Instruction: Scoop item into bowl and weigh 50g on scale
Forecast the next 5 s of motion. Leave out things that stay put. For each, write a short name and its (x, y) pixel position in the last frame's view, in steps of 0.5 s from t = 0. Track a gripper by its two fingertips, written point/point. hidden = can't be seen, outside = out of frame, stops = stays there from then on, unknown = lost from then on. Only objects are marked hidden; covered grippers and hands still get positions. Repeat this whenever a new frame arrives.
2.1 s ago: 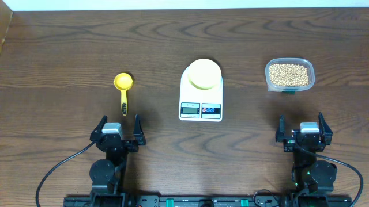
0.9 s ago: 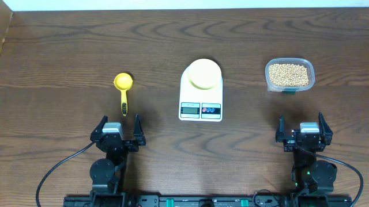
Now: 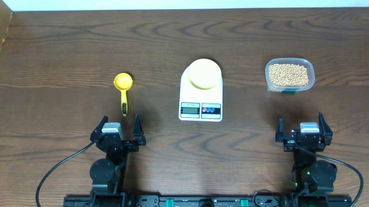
yellow measuring scoop: (123, 90) (123, 90) (123, 90) (123, 90) (123, 90) (123, 90) (124, 89) (124, 83) (143, 62) (160, 64) (166, 64)
robot's left gripper: (108, 117)/(137, 116) (108, 117)/(137, 116) (106, 94)/(137, 94) (101, 67)/(132, 64) (99, 73)/(121, 72) (108, 76)/(120, 76) (115, 81)/(118, 81) (115, 78)/(116, 78) (130, 44)/(131, 44) (153, 51)/(154, 51) (154, 52)/(155, 52)

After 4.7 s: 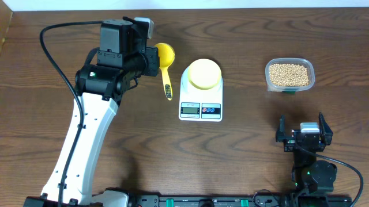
yellow measuring scoop: (165, 66) (167, 62) (168, 59) (169, 56) (170, 53) (178, 52) (199, 52) (215, 54) (224, 58) stops
robot's left gripper: (154, 52)/(155, 52) (154, 50)/(155, 50) (154, 52)/(155, 52) (154, 56)/(155, 55) (154, 55)/(155, 55) (161, 52)/(162, 51) (190, 51)/(191, 50) (199, 57)/(199, 56) (208, 62)/(208, 61) stops
robot's right gripper: (283, 115)/(318, 114) (283, 115)/(318, 114) (283, 115)/(318, 114) (276, 117)/(310, 113) (266, 117)/(289, 112) (260, 99)/(278, 92) (235, 67)/(248, 62) (229, 63)/(236, 62) (221, 65)/(224, 64) stops

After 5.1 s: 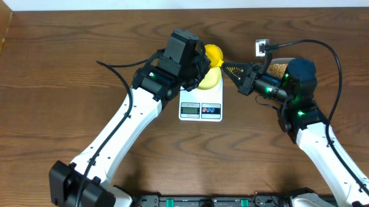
yellow measuring scoop: (224, 60) (229, 63) (246, 68) (257, 72) (268, 75) stops
robot's left gripper: (208, 64)/(208, 63) (198, 70)/(214, 53) (183, 53)/(206, 49) (175, 52)/(202, 55) (173, 74)/(199, 77) (181, 92)/(202, 96) (204, 104)/(205, 104) (204, 107)/(205, 107) stops
robot's right gripper: (223, 66)/(223, 66) (229, 67)/(229, 67) (247, 69)/(247, 69) (267, 64)/(267, 64) (267, 77)/(267, 77) stops

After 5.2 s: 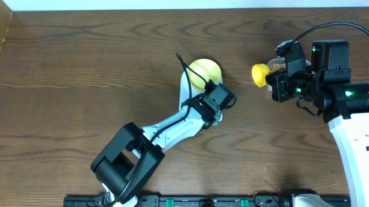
robot's left gripper: (206, 108)/(207, 108) (205, 107)/(205, 108) (202, 109)/(203, 109) (203, 108)/(204, 108) (204, 108)/(205, 109) (207, 104)/(208, 104) (195, 108)/(197, 108) (177, 110)/(203, 123) (168, 105)/(192, 123) (153, 96)/(175, 117) (147, 88)/(168, 108)

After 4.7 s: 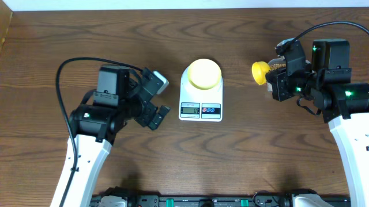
yellow measuring scoop: (268, 75) (268, 75) (267, 75) (267, 75) (267, 76) (267, 76) (268, 79) (283, 76) (307, 67) (314, 68) (313, 68)
robot's right gripper: (267, 76)/(267, 76) (267, 76)/(267, 76) (266, 76)/(266, 76) (266, 76)/(266, 76) (266, 76)/(266, 76) (266, 77)/(266, 77) (266, 80)/(266, 80) (283, 83)/(283, 83) (302, 64)/(302, 64) (319, 67)/(319, 67) (316, 66)/(316, 66)

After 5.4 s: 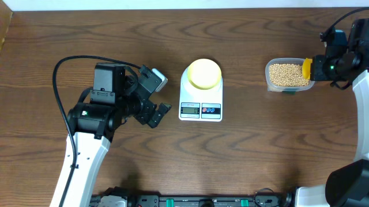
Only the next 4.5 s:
yellow measuring scoop: (311, 68) (310, 70) (309, 72) (305, 72) (302, 72) (299, 73) (298, 74) (306, 74) (311, 73) (302, 67)
robot's right gripper: (313, 68)/(313, 68) (313, 70)/(313, 70) (311, 72)/(311, 72) (308, 76)/(308, 76) (299, 79)/(299, 79) (291, 78)/(291, 78) (294, 78)/(294, 78) (299, 82)/(299, 82) (316, 79)/(316, 79) (306, 74)/(306, 74)

